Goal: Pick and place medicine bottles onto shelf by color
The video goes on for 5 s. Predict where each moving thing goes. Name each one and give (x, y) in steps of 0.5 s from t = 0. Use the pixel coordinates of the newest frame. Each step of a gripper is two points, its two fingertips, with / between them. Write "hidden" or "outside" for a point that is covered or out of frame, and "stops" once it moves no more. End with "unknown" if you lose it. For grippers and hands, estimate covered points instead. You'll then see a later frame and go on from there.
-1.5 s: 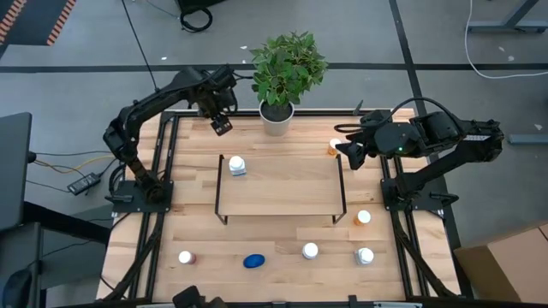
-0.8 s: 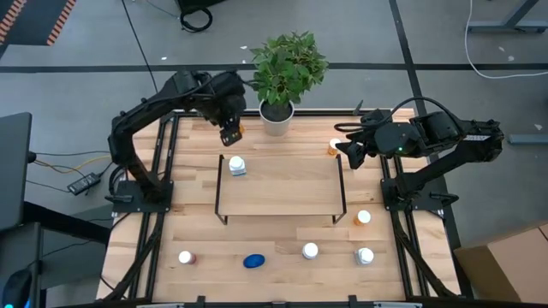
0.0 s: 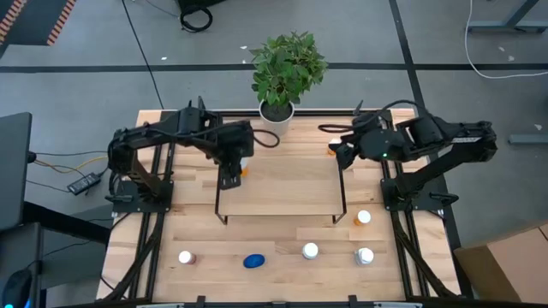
orange pill bottle: (241, 169) hidden hidden hidden hidden hidden hidden (238, 195) stops
robot's left gripper: (239, 159)/(241, 172) (237, 178)/(237, 192) (235, 186)/(235, 200) (235, 186)/(236, 202) (234, 186)/(235, 202) (231, 182)/(233, 199) (237, 173)/(241, 191) (249, 159)/(255, 175) (256, 147)/(262, 162) (264, 145)/(270, 159) (268, 147)/(273, 161)
robot's right gripper: (328, 147)/(340, 139) (316, 162)/(326, 153) (323, 187)/(330, 175) (326, 191)/(333, 178) (326, 189)/(333, 176) (326, 188)/(333, 175) (326, 187)/(334, 174) (315, 183)/(322, 174) (318, 205)/(326, 194) (323, 237)/(335, 227) (331, 257)/(345, 245)

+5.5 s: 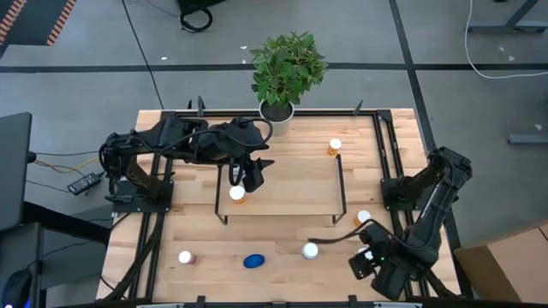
square white medicine bottle: (364, 257) (364, 257) (364, 257) hidden hidden hidden hidden hidden hidden hidden (325, 167)
robot's left gripper: (269, 147)/(274, 161) (268, 150)/(274, 162) (268, 151)/(274, 164) (268, 153)/(274, 164) (268, 152)/(274, 164) (266, 154)/(271, 166) (264, 155)/(270, 167) (262, 157)/(268, 168) stops
robot's right gripper: (360, 262)/(377, 254) (362, 269)/(379, 261) (363, 264)/(379, 257) (356, 258)/(372, 252) (356, 259)/(369, 254) (360, 266)/(369, 261) (351, 252)/(359, 244) (323, 191)/(331, 182) (317, 164)/(325, 157) (317, 168)/(324, 160) (320, 170)/(327, 162)

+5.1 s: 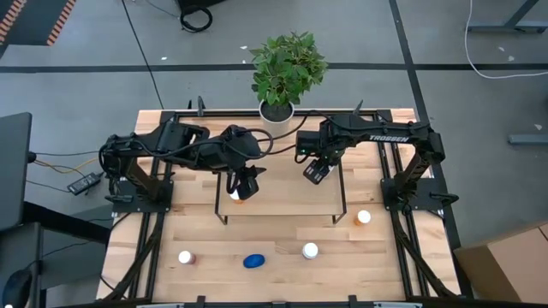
robot's right gripper: (320, 170)/(327, 161) (320, 167)/(327, 159) (319, 168)/(328, 158) (316, 169)/(327, 158) (319, 178)/(333, 169) (323, 196)/(338, 188) (319, 181)/(334, 173) (319, 200)/(334, 194) (302, 244)/(319, 239) (305, 249)/(322, 248) (304, 245)/(322, 242)

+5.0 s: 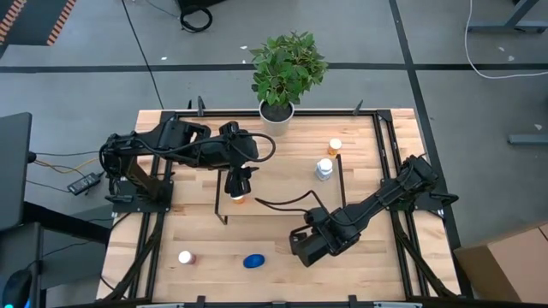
round white medicine bottle: hidden hidden hidden hidden hidden hidden hidden hidden (312, 249) (305, 225) (303, 212)
robot's right gripper: (304, 245)/(322, 242) (302, 251)/(321, 248) (306, 248)/(325, 244) (304, 254)/(322, 250) (301, 253)/(319, 249) (304, 257)/(320, 254) (302, 253)/(319, 250) (304, 253)/(317, 251) (307, 250)/(320, 245) (295, 218)/(308, 213) (300, 212)/(313, 207)

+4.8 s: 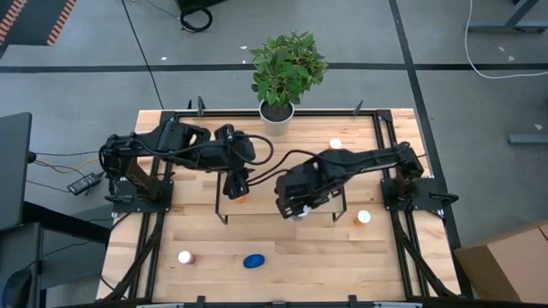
robot's left gripper: (250, 158)/(253, 171) (250, 158)/(253, 171) (247, 158)/(250, 171) (247, 158)/(250, 171) (249, 159)/(254, 170) (257, 156)/(262, 168) (258, 156)/(264, 168) (258, 156)/(264, 168) (265, 154)/(270, 165) stops
robot's right gripper: (296, 212)/(309, 207) (299, 207)/(311, 201) (305, 193)/(315, 186) (331, 192)/(339, 182) (328, 190)/(337, 181) (327, 195)/(337, 186) stops

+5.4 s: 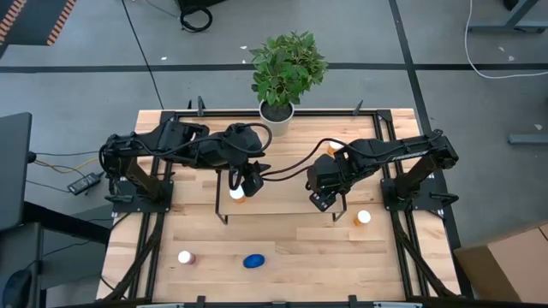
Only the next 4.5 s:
robot's left gripper: (265, 154)/(270, 166) (264, 154)/(270, 166) (264, 154)/(270, 166) (263, 155)/(268, 166) (261, 155)/(266, 167) (261, 155)/(266, 167) (262, 155)/(268, 166) (260, 182)/(263, 195) (264, 207)/(264, 220) (263, 226)/(262, 240)
robot's right gripper: (324, 198)/(335, 188) (320, 197)/(331, 187) (320, 198)/(332, 188) (318, 190)/(331, 182) (320, 199)/(333, 191) (321, 205)/(334, 197) (303, 209)/(314, 198) (297, 201)/(307, 189) (298, 211)/(307, 198) (301, 222)/(308, 205)

